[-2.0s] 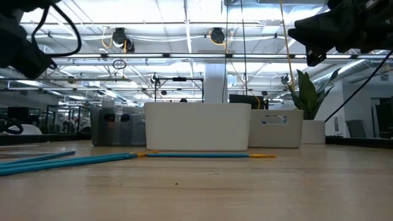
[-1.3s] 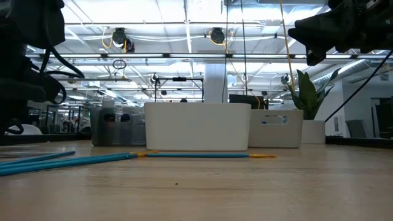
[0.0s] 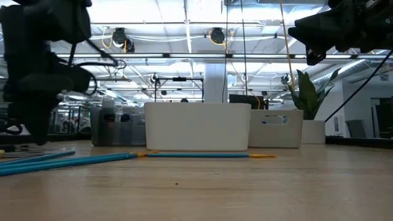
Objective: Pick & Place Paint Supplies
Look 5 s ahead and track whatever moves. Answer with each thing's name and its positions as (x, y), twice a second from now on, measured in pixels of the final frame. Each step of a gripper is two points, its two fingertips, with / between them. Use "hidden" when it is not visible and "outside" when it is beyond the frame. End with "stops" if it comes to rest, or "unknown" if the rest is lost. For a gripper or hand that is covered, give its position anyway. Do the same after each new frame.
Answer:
red-handled scissors: (7, 148) (15, 148) (15, 148) (15, 148) (15, 148) (12, 149) (9, 150) hidden (82, 3) (160, 3) (190, 13)
blue paintbrush: (31, 160) (31, 160) (31, 160) (31, 160) (31, 160) (34, 160) (40, 159) stops
robot's left gripper: (43, 142)/(43, 142) (18, 129)/(19, 129) outside outside outside outside outside outside (104, 1)/(104, 0) (167, 17)/(167, 16) (184, 37)/(184, 37)
robot's right gripper: (290, 23)/(286, 29) (290, 23)/(286, 29) (290, 23)/(286, 29) (290, 23)/(286, 29) (290, 23)/(286, 29) (290, 23)/(286, 29) (290, 23)/(286, 29) (290, 23)/(286, 29) (290, 23)/(286, 29) (290, 23)/(286, 30) (280, 14)/(276, 24)

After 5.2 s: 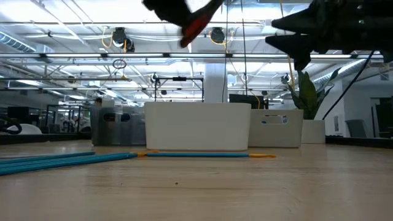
red-handled scissors: (203, 17) (213, 22) (224, 26) (231, 32) (239, 35) (245, 35) (250, 56) (255, 84) (259, 106) (264, 113) (268, 123)
robot's left gripper: (199, 31)/(199, 31) (213, 31)/(214, 31) (217, 41)/(217, 40) (217, 47)/(217, 47) (220, 46)/(221, 46) (211, 27)/(215, 19) (184, 17)/(186, 5) (163, 16)/(164, 7) (157, 26)/(158, 16) (153, 26)/(152, 14) (152, 26)/(150, 15)
robot's right gripper: (270, 24)/(267, 38) (250, 23)/(252, 33) (238, 27)/(245, 37) (234, 30)/(239, 40) (234, 38)/(236, 41) (236, 34)/(236, 35) (251, 66)/(251, 67) (253, 93)/(254, 94) (254, 104)/(255, 106) (259, 113)/(261, 116) (246, 85)/(248, 90)

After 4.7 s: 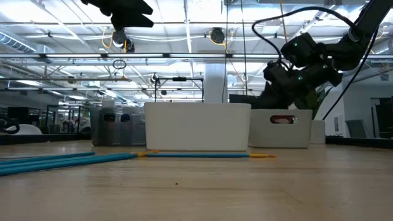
red-handled scissors: (268, 117) (268, 127) (268, 127) (268, 127) (268, 127) (267, 127) (263, 129) stops
beige bin with handle slot: (279, 128) (279, 128) (279, 128) (279, 128) (279, 128) (278, 128) (272, 128) stops
robot's left gripper: (153, 24)/(151, 12) (151, 29)/(148, 18) (137, 37)/(134, 29) (118, 46)/(118, 38) (118, 55)/(120, 48) (118, 54)/(120, 47) (118, 54)/(120, 47) (118, 54)/(120, 47) (118, 55)/(120, 46) (119, 48)/(121, 34) (118, 51)/(121, 36)
robot's right gripper: (254, 104)/(255, 108) (245, 83)/(248, 89) (243, 54)/(237, 63) (245, 33)/(238, 46) (283, 90)/(288, 91) (301, 121)/(302, 121) (293, 121)/(293, 121) (288, 114)/(288, 114) (275, 65)/(275, 65) (259, 53)/(259, 56) (258, 116)/(256, 118)

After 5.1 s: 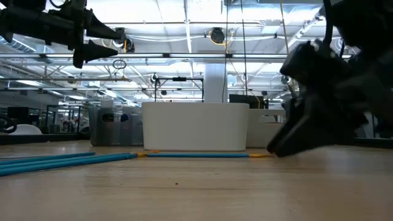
blue paintbrush with orange tip: (203, 155) (204, 155) (205, 144) (207, 87) (187, 83) hidden hidden hidden hidden hidden hidden
robot's left gripper: (118, 51)/(121, 36) (119, 50)/(121, 36) (119, 50)/(121, 36) (119, 50)/(121, 35) (119, 50)/(121, 35) (119, 49)/(121, 35) (119, 48)/(121, 34) (119, 50)/(121, 36) (119, 50)/(121, 36) (119, 51)/(121, 37) (122, 7)/outside
robot's right gripper: (262, 131)/(259, 131) (261, 147)/(261, 147) (263, 147)/(263, 147) (254, 91)/(254, 91) (218, 71)/(218, 71) (227, 96)/(227, 96) (227, 97)/(227, 97) (223, 73)/(226, 76) (244, 24)/(245, 32) (245, 31)/(247, 38) (247, 31)/(248, 40)

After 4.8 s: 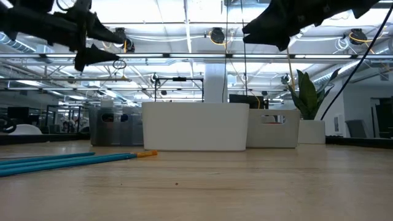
robot's left gripper: (120, 56)/(123, 40) outside outside outside outside outside outside outside (7, 67)/outside outside outside

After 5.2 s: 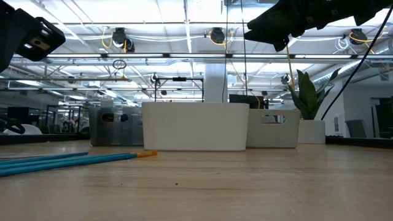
brown paint bottle: hidden hidden hidden hidden (10, 42) (134, 15) (145, 70) (133, 107) (137, 118) (139, 122) (139, 122)
robot's left gripper: (6, 68)/outside outside outside outside outside outside (143, 56)/(146, 53) (134, 92)/(137, 89) (139, 107)/(143, 105) (142, 101)/(148, 96) (113, 74)/(113, 58)

